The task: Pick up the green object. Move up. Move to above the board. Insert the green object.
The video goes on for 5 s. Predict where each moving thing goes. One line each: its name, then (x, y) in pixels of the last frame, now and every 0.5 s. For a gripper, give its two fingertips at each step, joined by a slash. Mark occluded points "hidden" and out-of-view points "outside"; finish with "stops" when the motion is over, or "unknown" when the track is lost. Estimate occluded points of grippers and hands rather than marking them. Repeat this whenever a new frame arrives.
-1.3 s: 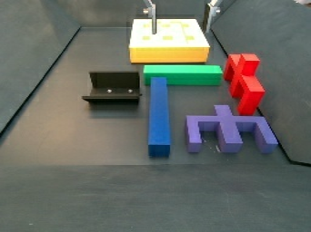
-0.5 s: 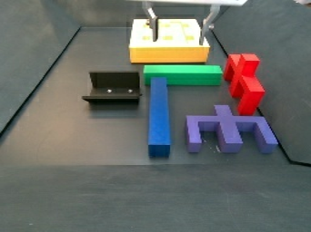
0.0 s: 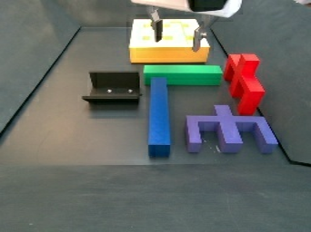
green bar: (183, 75) (183, 75) (183, 75) (183, 75) (183, 75) (183, 75) (182, 73) (181, 73) (181, 73) (182, 64) (187, 25)
gripper: (158, 40)/(194, 48) (165, 45)/(191, 57) (170, 53)/(186, 69) (174, 52)/(179, 68) (179, 56)/(181, 72) (182, 65)/(185, 81) (185, 70)/(186, 77) (183, 70)/(185, 78) (184, 69)/(185, 76) (185, 60)/(186, 66) (191, 18)/(193, 23)

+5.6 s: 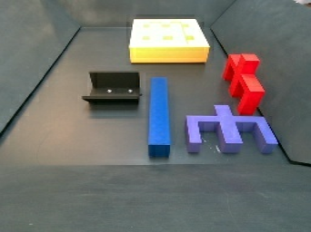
green bar: hidden hidden hidden hidden hidden hidden hidden (182, 0) (181, 9) (178, 18) (178, 25)
gripper: outside outside outside outside outside outside outside outside outside (169, 14)/(180, 14) (169, 22)/(180, 22)

